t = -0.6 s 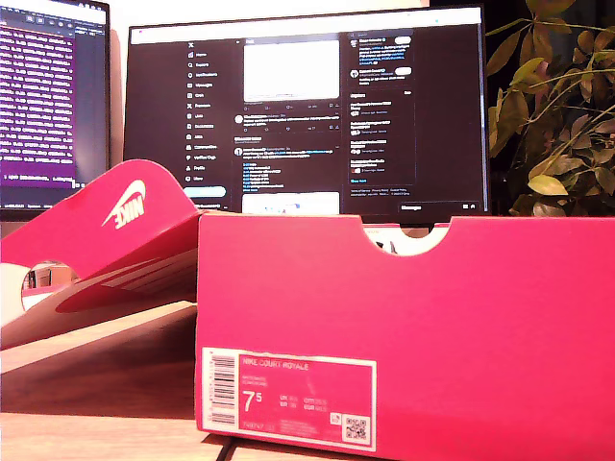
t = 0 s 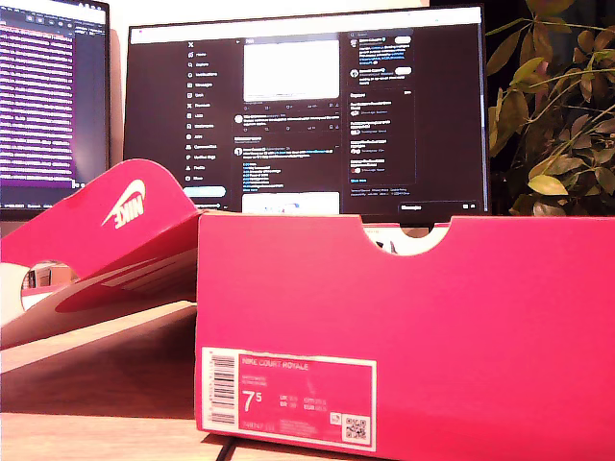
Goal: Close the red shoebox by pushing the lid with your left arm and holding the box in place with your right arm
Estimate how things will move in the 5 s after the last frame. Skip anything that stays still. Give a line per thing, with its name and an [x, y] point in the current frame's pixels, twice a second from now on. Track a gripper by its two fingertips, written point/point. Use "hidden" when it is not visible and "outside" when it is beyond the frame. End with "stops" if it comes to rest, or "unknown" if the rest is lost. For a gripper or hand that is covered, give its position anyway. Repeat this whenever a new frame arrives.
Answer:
red Nike shoebox with hinged lid: [360, 315] [360, 315] [360, 315] [360, 315] [356, 313] [349, 312] [352, 303] [356, 293] [359, 280] [367, 277] [375, 281]

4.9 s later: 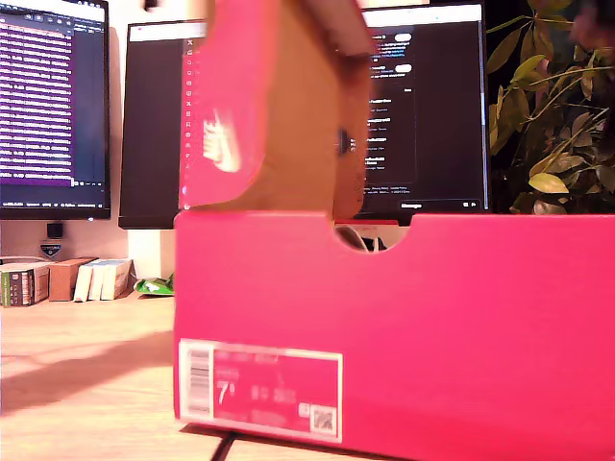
red Nike shoebox with hinged lid: [373, 277] [382, 297] [391, 316] [396, 328] stops
left gripper: outside outside outside [207, 58]/[202, 62] [103, 94]/[97, 97] [24, 98]/[19, 104] outside outside outside outside outside
right gripper: outside outside outside [508, 197]/[516, 200] [529, 144]/[538, 150] outside outside outside outside outside outside

